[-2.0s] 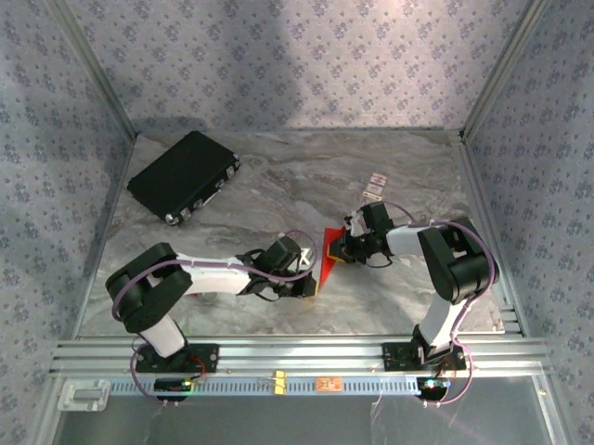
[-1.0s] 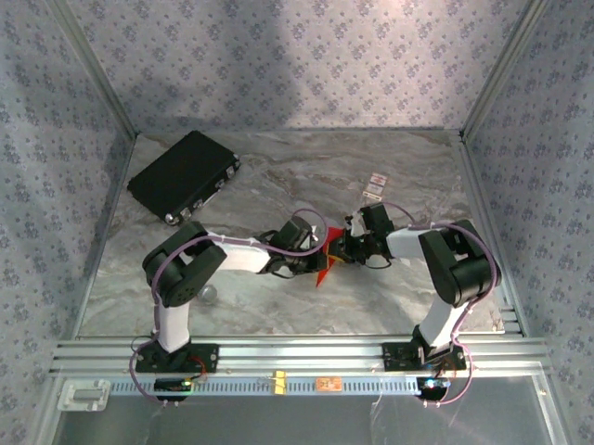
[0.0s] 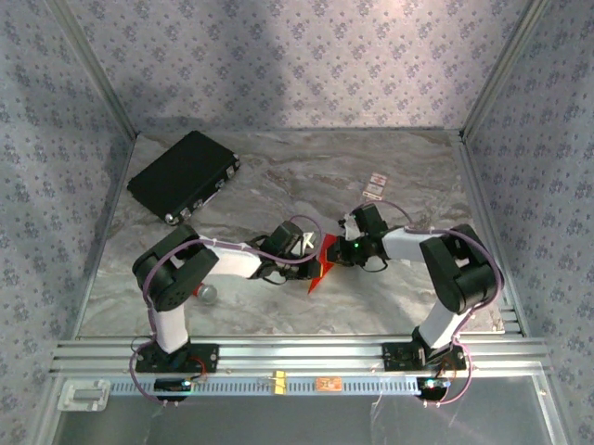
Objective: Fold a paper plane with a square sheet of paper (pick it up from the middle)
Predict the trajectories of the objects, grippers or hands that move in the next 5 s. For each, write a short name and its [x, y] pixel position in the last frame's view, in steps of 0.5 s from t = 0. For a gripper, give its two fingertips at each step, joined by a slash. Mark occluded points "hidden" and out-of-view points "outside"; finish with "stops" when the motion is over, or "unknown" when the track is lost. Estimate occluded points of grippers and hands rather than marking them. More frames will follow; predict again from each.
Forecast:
robot's left gripper: [320, 274]/[320, 274] [319, 274]/[320, 274] [319, 274]/[320, 274] [319, 274]/[320, 274] [317, 274]/[318, 274] [334, 259]/[336, 259] [329, 273]/[331, 272] [319, 283]/[322, 283] [313, 281]/[314, 281] [298, 267]/[301, 266] [305, 265]/[310, 263]
robot's right gripper: [326, 259]/[328, 259] [335, 249]/[336, 249] [345, 239]/[347, 240] [351, 229]/[353, 230] [342, 248]/[342, 248] stops

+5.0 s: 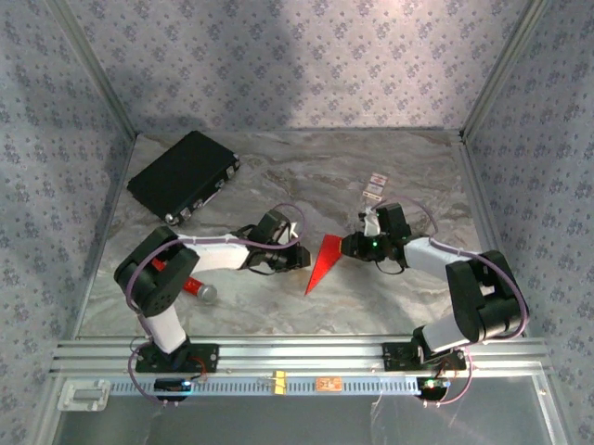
red folded paper: [325, 259] [326, 258] [326, 258] [327, 257] [327, 258] [328, 258] [308, 250] [297, 252] stops
robot's left gripper: [305, 265]/[310, 263] [309, 264]/[313, 263] [309, 267]/[315, 266] [313, 267]/[320, 266] [316, 271]/[324, 270] [320, 274]/[324, 273] [312, 265]/[312, 265] [290, 261]/[290, 261] [288, 263]/[290, 263] stops
robot's right gripper: [340, 249]/[344, 250] [337, 259]/[341, 260] [337, 263]/[342, 265] stops

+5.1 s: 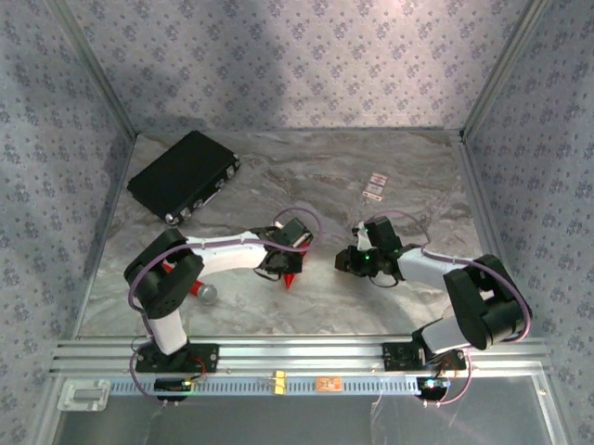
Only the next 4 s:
red folded paper: [294, 254] [301, 244] stops
robot's left gripper: [287, 266]/[293, 266] [292, 261]/[300, 261] [293, 259]/[305, 258] [294, 258]/[307, 257] [293, 258]/[307, 257] [293, 250]/[309, 247] [220, 229]/[254, 221] [153, 234]/[188, 224] [161, 224]/[193, 218]
robot's right gripper: [335, 265]/[340, 266] [338, 260]/[343, 261] [345, 254]/[350, 256] [348, 254]/[354, 256] [350, 252]/[356, 254] [361, 251]/[370, 254] [400, 217]/[426, 223] [400, 216]/[422, 217] [396, 214]/[427, 215]

